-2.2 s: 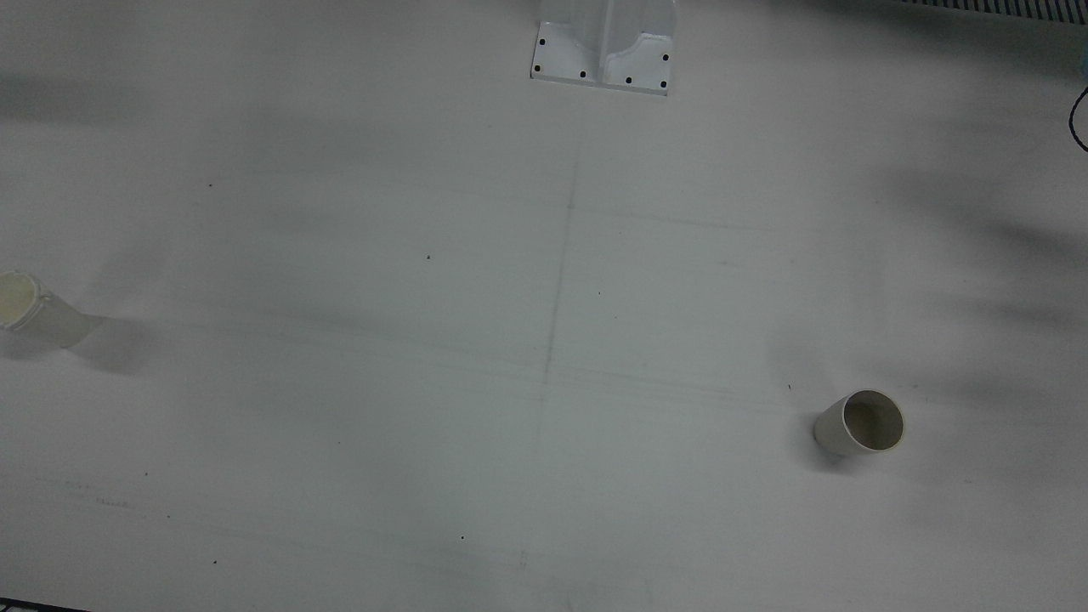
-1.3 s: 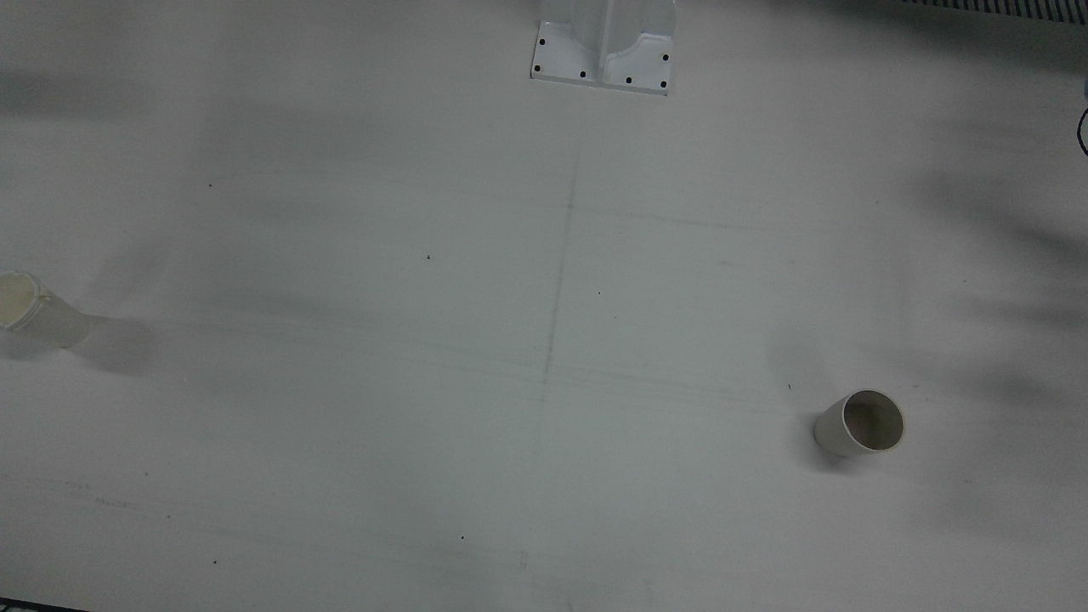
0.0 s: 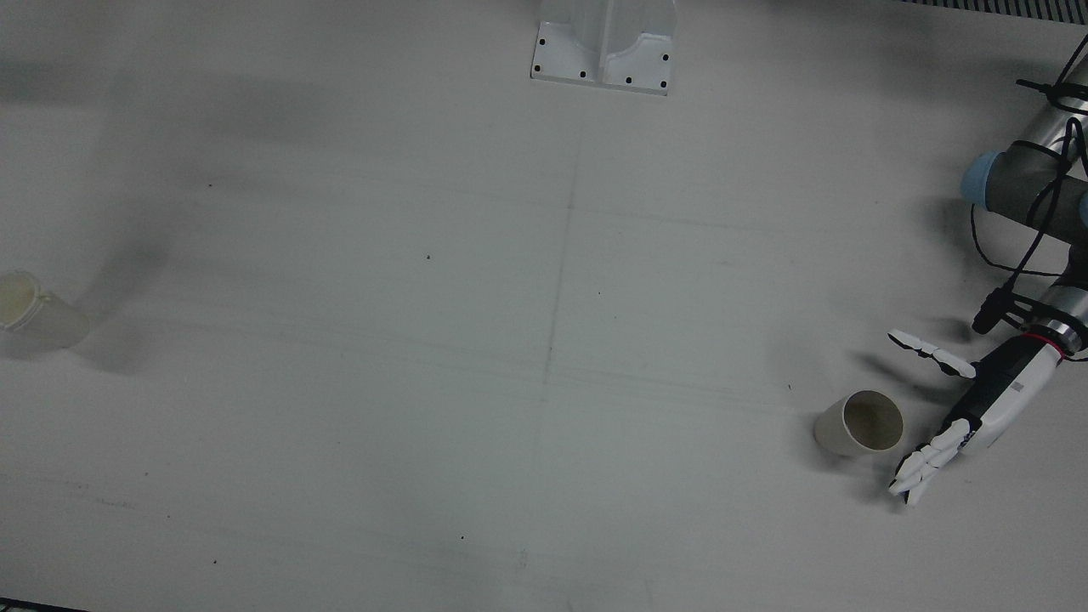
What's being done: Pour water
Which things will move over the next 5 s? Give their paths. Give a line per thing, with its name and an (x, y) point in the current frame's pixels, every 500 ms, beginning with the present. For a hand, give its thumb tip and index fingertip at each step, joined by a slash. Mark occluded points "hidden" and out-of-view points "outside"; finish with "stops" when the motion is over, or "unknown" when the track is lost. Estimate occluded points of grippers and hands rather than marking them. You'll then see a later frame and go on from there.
beige cup: (859, 425) (851, 425) (843, 425) (842, 430) (851, 432) (862, 435) (873, 439) (884, 443) (898, 443) (912, 443) (927, 442)
right robot hand: (892, 335)/(891, 490) (857, 345)/(853, 493) (821, 355)/(816, 496) (816, 360)/(805, 449) (819, 377)/(820, 447) (824, 394)/(830, 451) (830, 410)/(840, 455) (836, 426)/(849, 460) (848, 429)/(863, 460) (861, 428)/(878, 460) (876, 427)/(895, 459)

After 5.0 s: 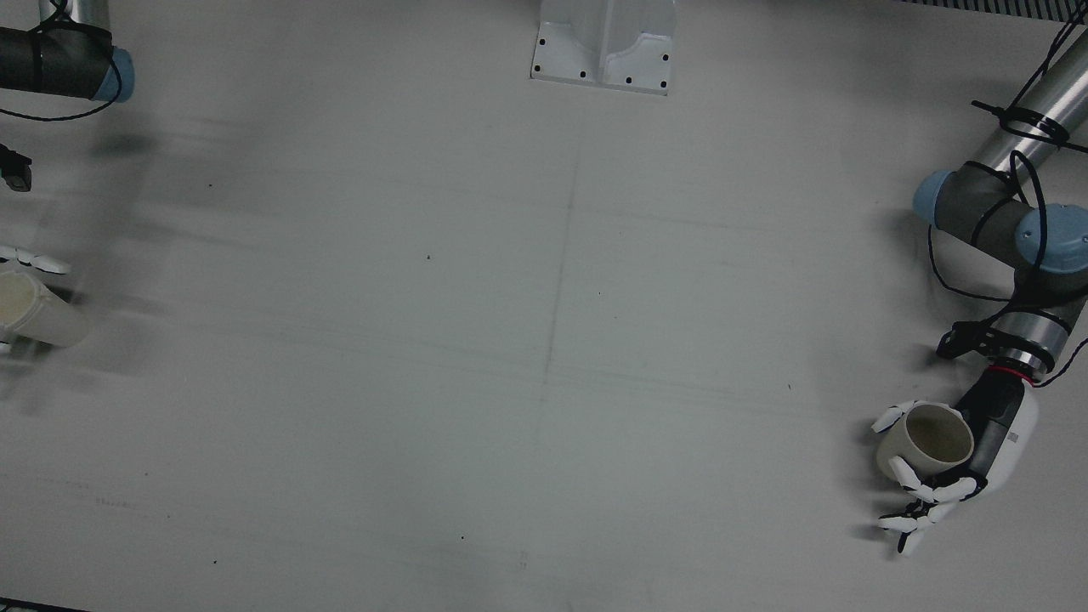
beige cup: (925, 442) (949, 439) (871, 407) (781, 373) (692, 338) (650, 323) (619, 313) (622, 316) (647, 327) (672, 338) (802, 359)
translucent white pouring cup: (37, 311) (36, 311) hidden hidden hidden hidden (437, 241) (402, 232) (345, 218) (288, 203) hidden
left robot hand: (68, 269)/(8, 348) (87, 295)/(32, 332) outside outside outside outside (433, 190)/(456, 233) (406, 183)/(418, 227) (361, 172)/(357, 217) (316, 160)/(296, 208) outside
right robot hand: (874, 427)/(892, 459) (898, 425)/(920, 456) (837, 388)/(838, 423) (766, 348)/(744, 387) (695, 307)/(650, 350) (658, 290)/(609, 334) (630, 278)/(579, 322) (632, 280)/(582, 325) (654, 290)/(606, 338) (676, 301)/(630, 350) (781, 331)/(761, 372)

